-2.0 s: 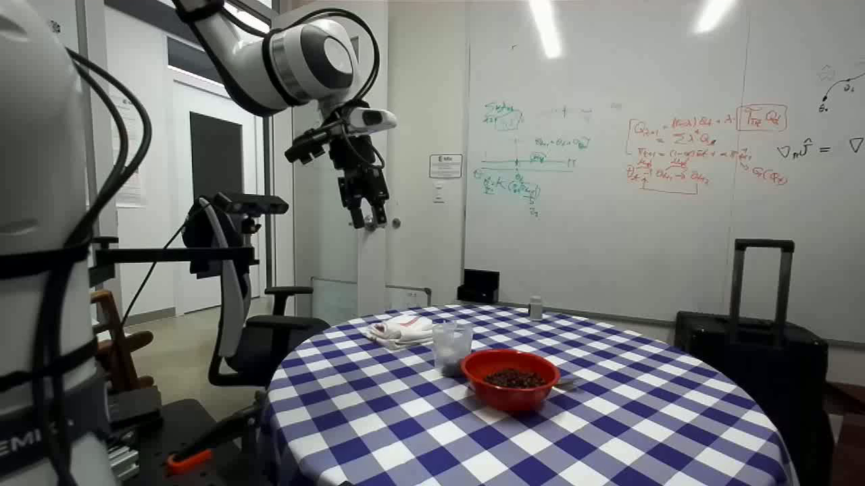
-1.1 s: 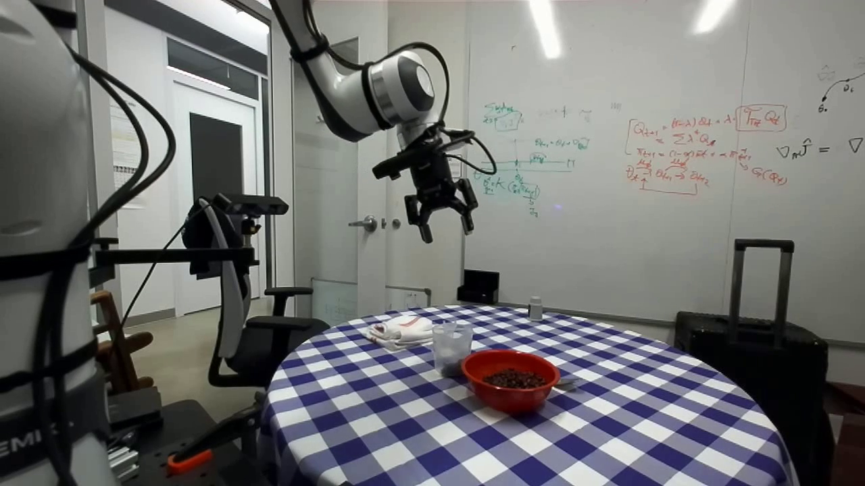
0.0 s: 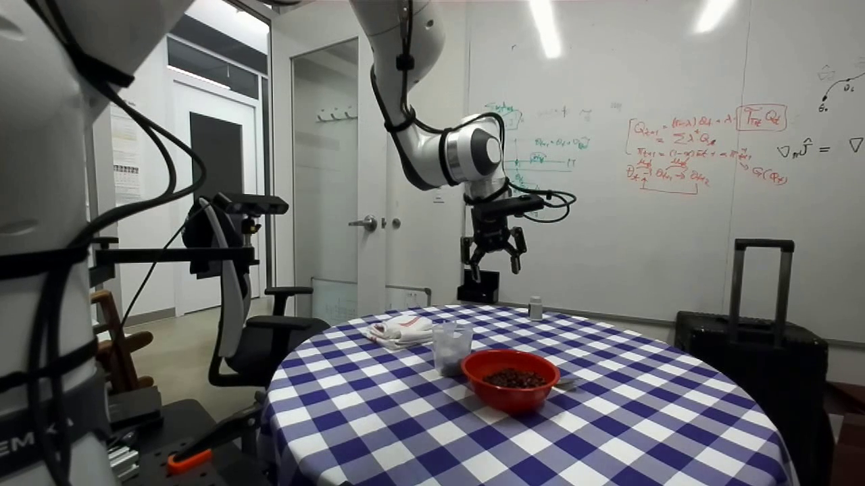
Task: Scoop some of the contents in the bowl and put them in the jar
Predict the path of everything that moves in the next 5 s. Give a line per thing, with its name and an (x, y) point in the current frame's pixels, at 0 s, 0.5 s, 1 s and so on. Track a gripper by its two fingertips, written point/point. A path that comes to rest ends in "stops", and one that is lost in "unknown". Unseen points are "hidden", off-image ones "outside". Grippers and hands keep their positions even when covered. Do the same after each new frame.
metal spoon with red handle: (534, 374) (534, 374) (534, 374) (534, 374) (533, 374) (535, 371) (541, 349) (543, 317) (540, 312) (532, 319) (520, 315)
gripper: (515, 273)/(480, 282) (524, 306)/(491, 314) (524, 328)/(492, 336) (521, 345)/(490, 351) (513, 357)/(497, 360) (513, 355)/(506, 356) (529, 328)/(522, 330) (536, 292)/(528, 294) (539, 281)/(531, 281) (536, 296)/(527, 296) (527, 288)/(518, 288)

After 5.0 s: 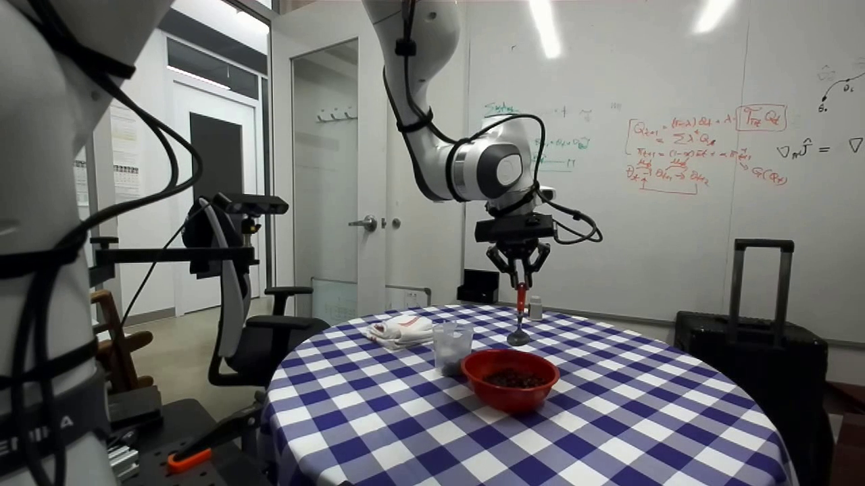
metal spoon with red handle: (520, 315) (496, 322) (502, 331) (510, 339) (516, 348) (519, 354) (529, 350) (533, 345) (526, 345) (517, 343) (509, 333)
gripper: (527, 288)/(518, 288) (509, 291)/(501, 290) (529, 292)/(520, 291) (527, 297)/(518, 295) (535, 316)/(526, 313) (531, 328)/(522, 325) (540, 323)/(531, 322) (535, 311)/(526, 311) (526, 312)/(517, 312) (516, 315)/(507, 316) (509, 305)/(500, 306)

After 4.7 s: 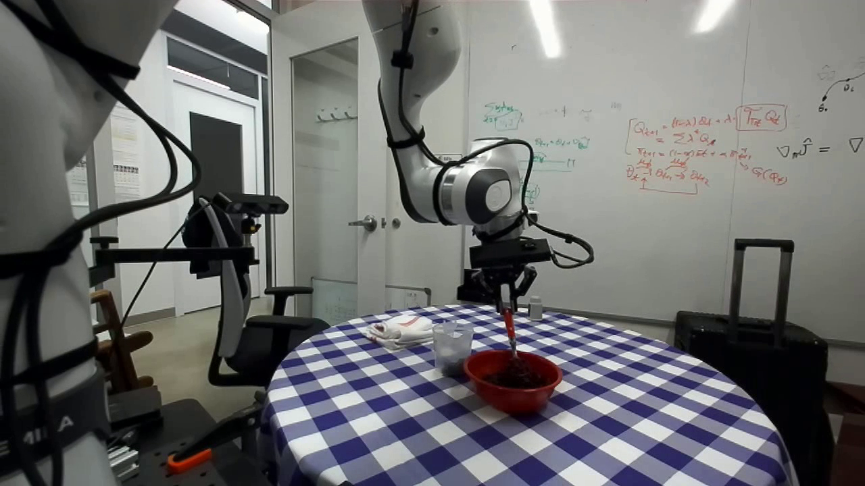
metal spoon with red handle: (512, 342) (505, 326) (499, 309) (491, 294) (484, 290) (476, 294) (468, 298) (464, 300) (469, 298) stops
gripper: (511, 313)/(502, 313) (506, 300)/(498, 301) (497, 289)/(489, 290) (491, 273)/(483, 274) (485, 272)/(477, 273) (477, 277)/(469, 278) (475, 281)/(467, 281) (475, 281)/(467, 280) (485, 278)/(477, 277) (487, 272)/(479, 271) (489, 270)/(482, 269)

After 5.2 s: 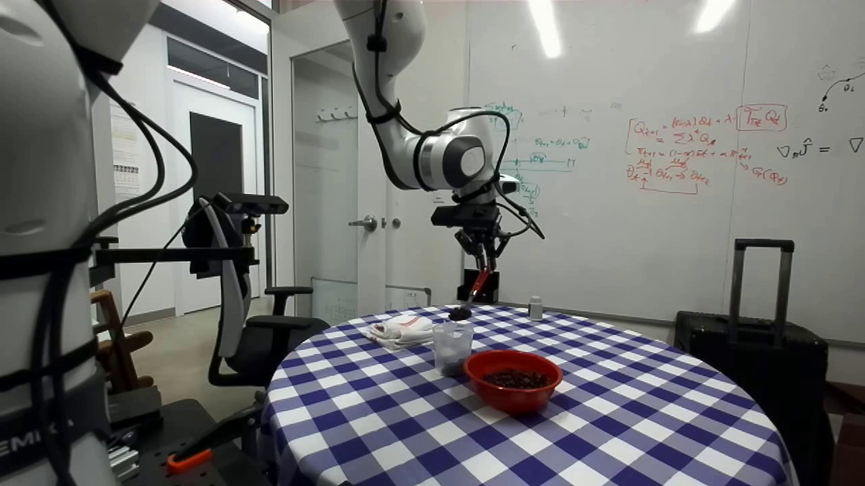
metal spoon with red handle: (472, 296) (476, 300) (477, 299) (479, 293) (481, 290) (484, 290) (486, 289) (488, 286) (489, 283) (488, 280) (484, 277)
gripper: (491, 271)/(483, 270) (495, 276)/(488, 276) (497, 272)/(490, 271) (499, 264)/(492, 264) (502, 260)/(495, 260) (505, 259)/(499, 260) (507, 258)/(501, 258) (507, 255)/(501, 256) (509, 249)/(503, 250) (505, 245)/(499, 247) (502, 241)/(496, 243)

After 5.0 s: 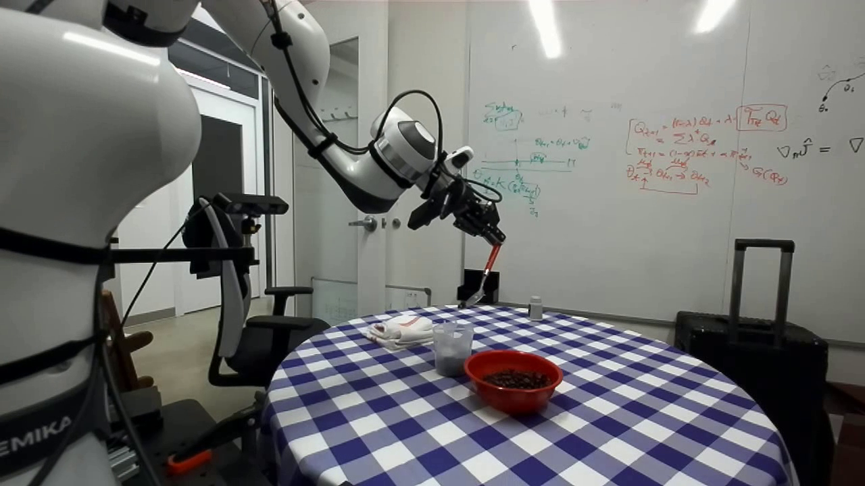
metal spoon with red handle: (484, 277) (481, 277) (476, 283) (510, 293) (542, 308) (558, 350) (551, 392) (553, 424) (553, 441) (561, 455) (569, 468)
gripper: (502, 241)/(496, 243) (498, 242)/(493, 244) (494, 249)/(489, 251) (531, 253)/(524, 256) (564, 274)/(555, 278) (590, 313)/(580, 317) (583, 354)/(572, 356) (587, 384)/(576, 385) (587, 401)/(576, 402) (601, 416)/(587, 416) (618, 413)/(575, 413)

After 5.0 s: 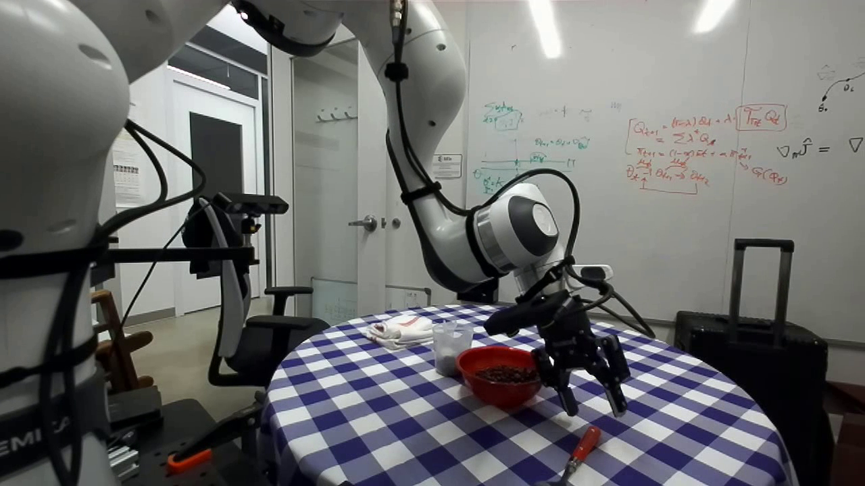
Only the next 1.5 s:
gripper: (618, 413)/(575, 413) (615, 337)/(569, 342) (556, 274)/(517, 278) (484, 255)/(449, 257)

